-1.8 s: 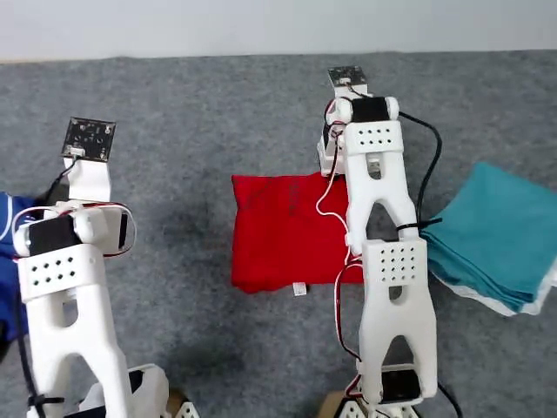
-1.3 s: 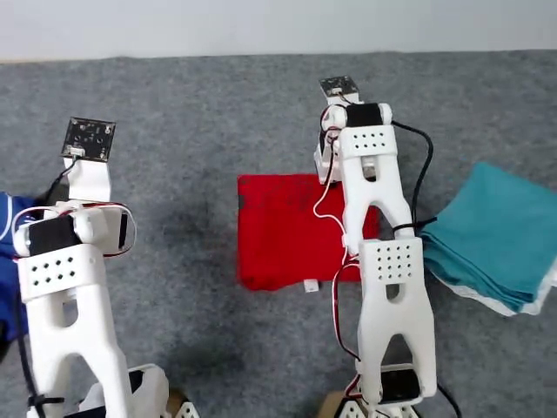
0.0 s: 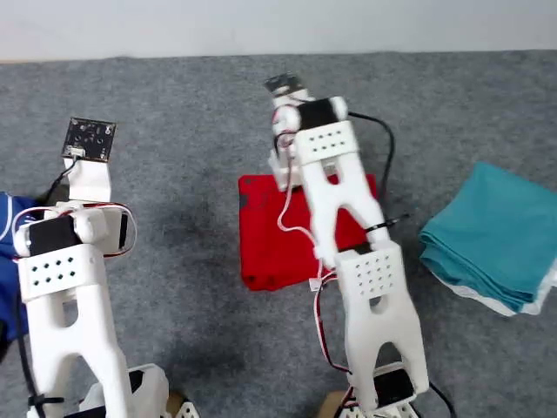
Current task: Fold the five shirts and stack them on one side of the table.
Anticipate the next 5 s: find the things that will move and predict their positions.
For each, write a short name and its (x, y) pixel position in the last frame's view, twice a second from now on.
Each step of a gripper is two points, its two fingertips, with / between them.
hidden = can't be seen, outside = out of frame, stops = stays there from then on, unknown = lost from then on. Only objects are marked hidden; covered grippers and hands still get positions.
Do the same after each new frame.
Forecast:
red folded shirt: (309, 230) (298, 228) (298, 228) (297, 229) (296, 230) (296, 230) (296, 230) (298, 227) (310, 207) (314, 183) (314, 183)
right gripper: (294, 192)/(303, 189) (258, 216)/(265, 212) (270, 202)/(278, 199) (247, 254)/(255, 250) (279, 223)/(287, 219) (301, 206)/(309, 204) (308, 213)/(316, 211) (319, 213)/(328, 211) (342, 190)/(350, 187) (340, 171)/(348, 166) (345, 152)/(366, 150)

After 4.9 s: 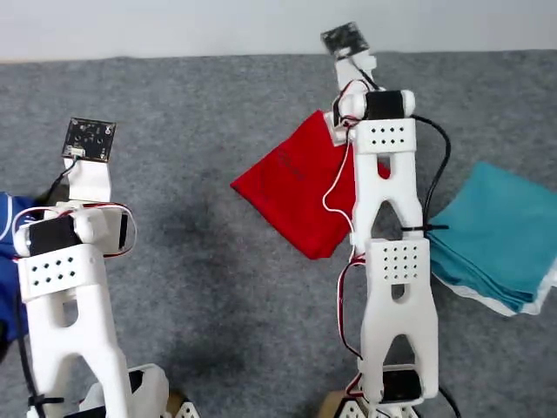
red folded shirt: (314, 183) (314, 183) (314, 183) (314, 183) (314, 183) (318, 182) (354, 180) (409, 183) (457, 198) (490, 223) (501, 226)
right gripper: (350, 152)/(366, 147) (326, 152)/(366, 162) (310, 162)/(357, 181) (310, 179)/(353, 199) (312, 187)/(346, 204) (322, 184)/(338, 191) (358, 169)/(368, 172) (421, 162)/(432, 165) (480, 176)/(490, 179) (516, 206)/(525, 209) (526, 221)/(535, 224)

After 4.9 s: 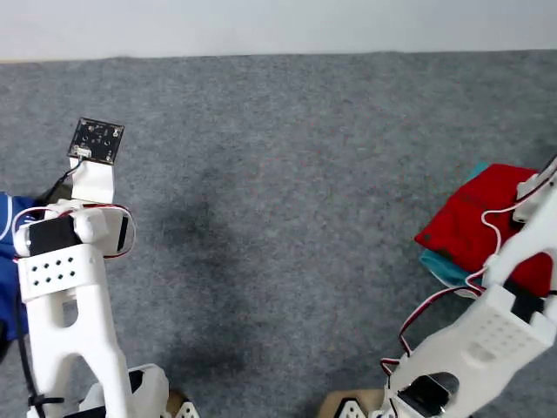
red folded shirt: (499, 233) (509, 202) (513, 234) (513, 237) (511, 237) (506, 237) stops
left gripper: (94, 249)/(85, 248) (94, 249)/(85, 248) (94, 249)/(85, 248) (94, 249)/(85, 248) (94, 249)/(85, 248) (94, 249)/(85, 248) (94, 249)/(85, 248) (94, 249)/(85, 248) (94, 249)/(85, 248) (93, 249)/(84, 248) (69, 248)/(53, 245)
right gripper: (525, 226)/(534, 230) (529, 199)/(540, 202) (531, 240)/(542, 242) (518, 230)/(528, 232) (482, 228)/(493, 230) (465, 237)/(476, 239) (465, 237)/(476, 239) (490, 225)/(500, 227) (516, 212)/(525, 215) (496, 209)/(505, 211) (444, 209)/(454, 209)

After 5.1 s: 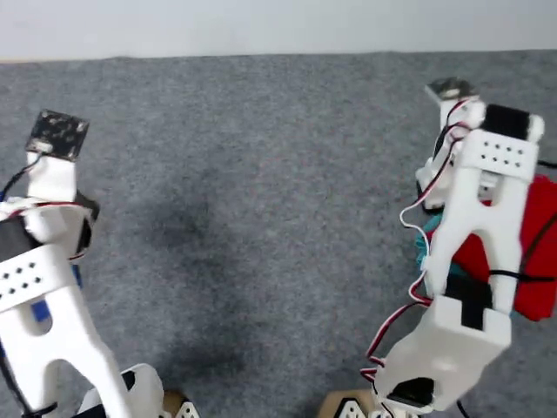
blue printed shirt: (17, 266) (17, 266) (9, 251) (27, 229) (149, 177) (251, 159) (185, 212) (180, 212) (180, 211) (181, 210) (187, 207)
left gripper: (63, 247)/(45, 244) (12, 283)/(0, 270) outside outside outside (193, 92)/(183, 87) (78, 212)/(70, 211) (54, 213)/(44, 211) (54, 216)/(31, 211) (57, 218)/(32, 213) (77, 226)/(51, 218)
right gripper: (433, 209)/(444, 209) (414, 275)/(424, 275) (409, 274)/(419, 274) (406, 273)/(415, 273) (406, 277)/(415, 276) (406, 280)/(415, 279) (360, 277)/(376, 273) (317, 246)/(343, 232) (305, 204)/(327, 190) (304, 192)/(312, 186) (306, 171)/(313, 166)

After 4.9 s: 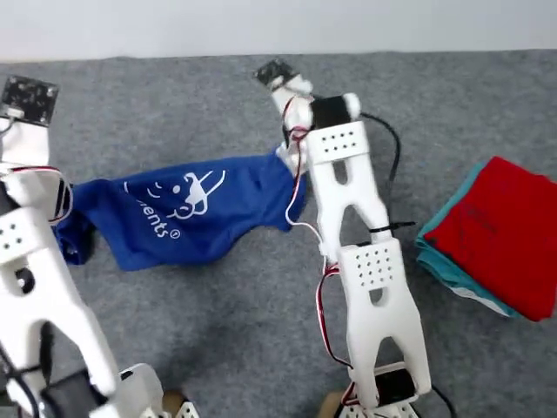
blue printed shirt: (183, 209) (202, 200) (218, 194) (218, 196) (218, 192) (212, 174) (202, 148) (213, 135) (222, 172) (231, 196) (244, 242)
left gripper: (61, 219)/(37, 213) (139, 250)/(111, 235) (203, 278)/(170, 254) (203, 272)/(171, 249) (193, 251)/(177, 239) (148, 191)/(139, 185) (82, 106)/(72, 103) (42, 80)/(30, 77) (10, 100)/(0, 96) (37, 146)/(24, 143) (124, 261)/(116, 254)
right gripper: (301, 174)/(308, 169) (323, 157)/(331, 152) (341, 146)/(349, 141) (340, 153)/(348, 149) (340, 153)/(348, 149) (355, 125)/(363, 120) (379, 80)/(389, 76) (402, 59)/(423, 56) (456, 89)/(484, 85) (444, 113)/(470, 108) (341, 179)/(350, 173)

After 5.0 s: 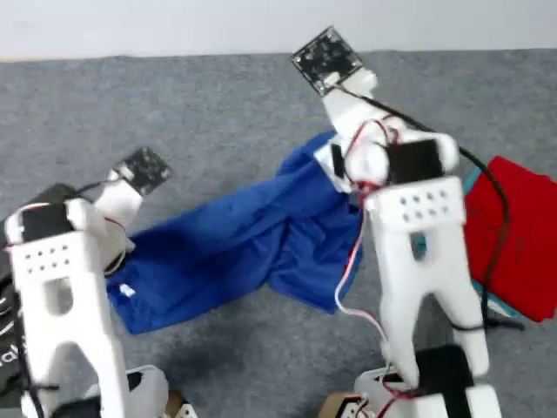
left gripper: (124, 261)/(116, 254) (124, 246)/(101, 222) (141, 277)/(126, 240) (154, 296)/(146, 252) (151, 270)/(142, 244) (146, 256)/(139, 246) (146, 258)/(140, 247) (145, 259)/(140, 247) (144, 254)/(140, 244) (140, 235)/(135, 227) (135, 229)/(130, 218)
right gripper: (341, 179)/(350, 173) (331, 178)/(339, 172) (343, 177)/(352, 171) (353, 176)/(362, 170) (352, 177)/(361, 171) (352, 177)/(361, 171) (352, 177)/(361, 171) (352, 177)/(361, 171) (351, 179)/(360, 173) (352, 176)/(361, 170) (353, 172)/(362, 166)

